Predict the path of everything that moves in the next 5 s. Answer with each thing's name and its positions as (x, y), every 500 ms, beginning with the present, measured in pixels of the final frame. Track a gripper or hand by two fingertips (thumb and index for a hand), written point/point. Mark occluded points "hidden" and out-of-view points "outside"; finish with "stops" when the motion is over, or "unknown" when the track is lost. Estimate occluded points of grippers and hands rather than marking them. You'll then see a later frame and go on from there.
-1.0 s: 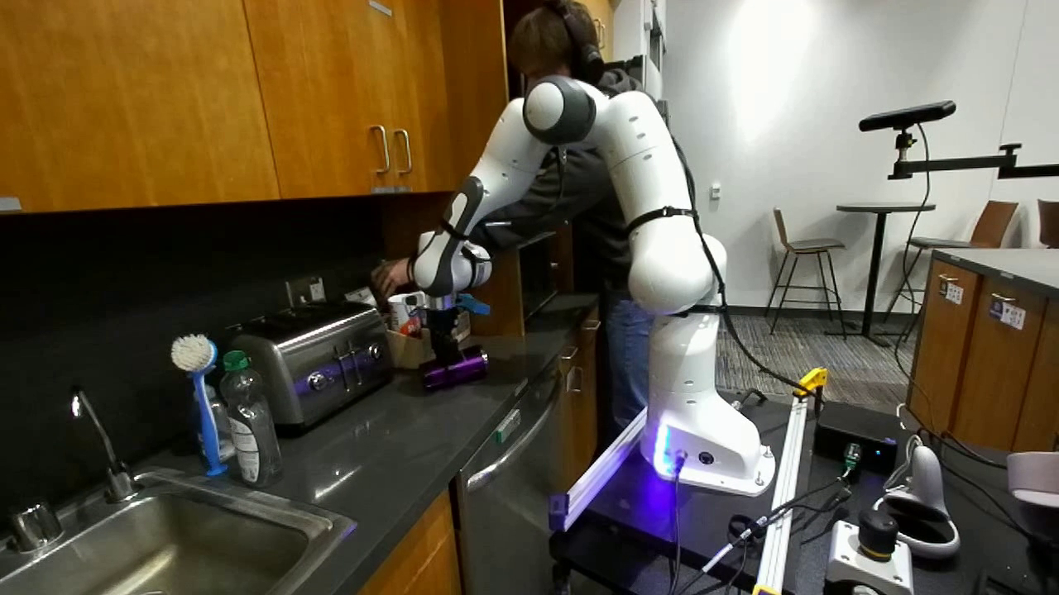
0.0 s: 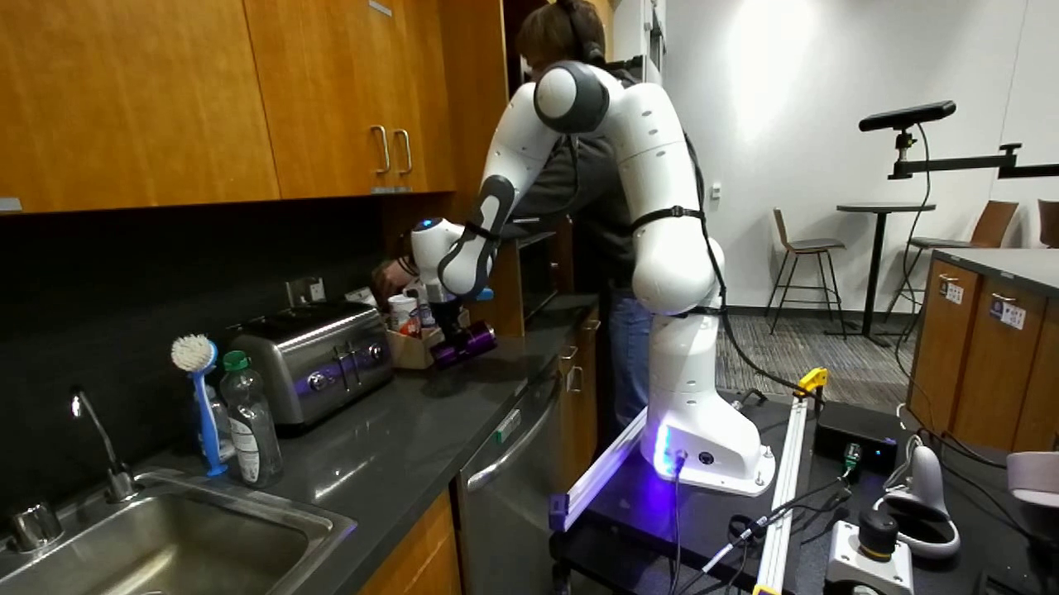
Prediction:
purple metal bottle: (463, 345) (470, 338) (477, 332) (486, 326) (501, 319) (513, 318) (523, 316) (530, 311) (532, 314) (532, 318) (529, 324)
human hand on the left: (389, 293)/(377, 291) (392, 290)/(380, 288) (412, 268)/(402, 270) (458, 198)/(452, 212) outside (854, 193)/(855, 200) (887, 176)/(892, 181) (937, 150)/(947, 152) outside outside outside
human hand on the right: outside outside outside outside (760, 246)/(763, 253) (808, 215)/(814, 220) outside outside outside outside outside
gripper: (450, 343)/(462, 357) (458, 333)/(470, 349) (464, 329)/(477, 345) (473, 325)/(488, 340) (487, 317)/(504, 331) (500, 318)/(519, 329) (511, 320)/(530, 328) (519, 314)/(539, 321) (523, 317)/(543, 323) (521, 321)/(540, 326) (520, 328)/(538, 333)

